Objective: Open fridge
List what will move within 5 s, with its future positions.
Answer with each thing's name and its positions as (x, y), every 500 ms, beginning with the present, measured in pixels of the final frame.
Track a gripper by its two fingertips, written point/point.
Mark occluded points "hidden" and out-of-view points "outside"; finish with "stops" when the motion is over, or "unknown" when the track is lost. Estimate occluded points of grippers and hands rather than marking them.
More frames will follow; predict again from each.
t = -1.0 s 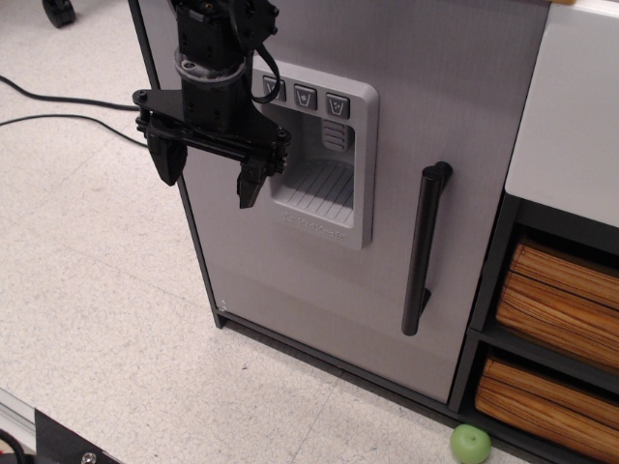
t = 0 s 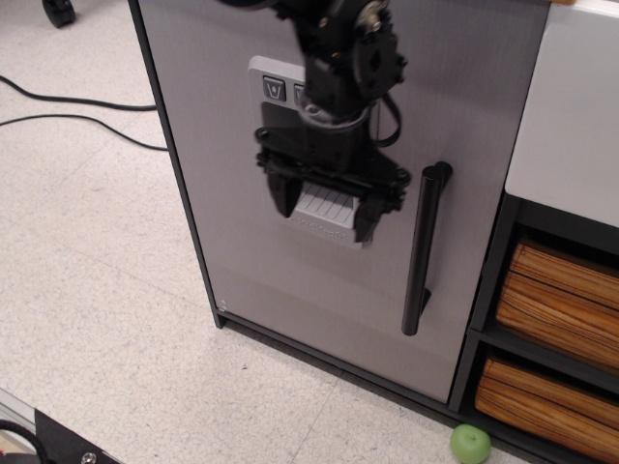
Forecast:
gray toy fridge door: (340, 178) (340, 178) (340, 178) (338, 181) (326, 196) (302, 210) (267, 218) stops
black robot gripper: (286, 218)/(361, 242) (379, 210)/(453, 240) (394, 188)/(461, 216) (398, 205)/(428, 220) (353, 246)/(376, 263) (282, 260)/(326, 289) (189, 282)/(254, 334) (179, 334)/(244, 391) (219, 396)/(285, 459) (294, 356)/(366, 412) (370, 316)/(446, 365)

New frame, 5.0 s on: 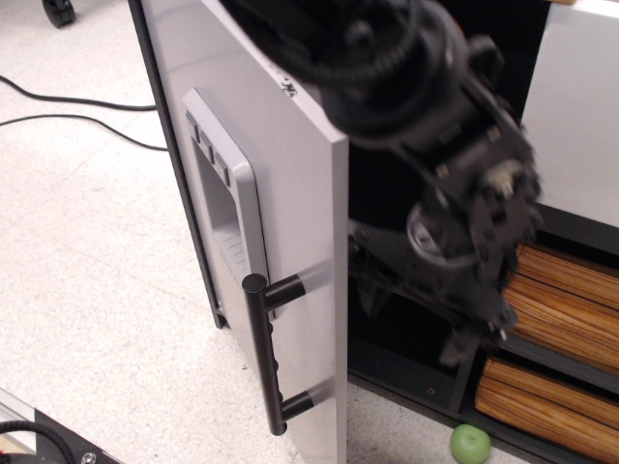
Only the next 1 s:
gray toy fridge door: (263, 218) (229, 234) (124, 259)
black robot gripper: (370, 316)/(446, 365) (274, 260)/(344, 306) (126, 246)/(194, 286)

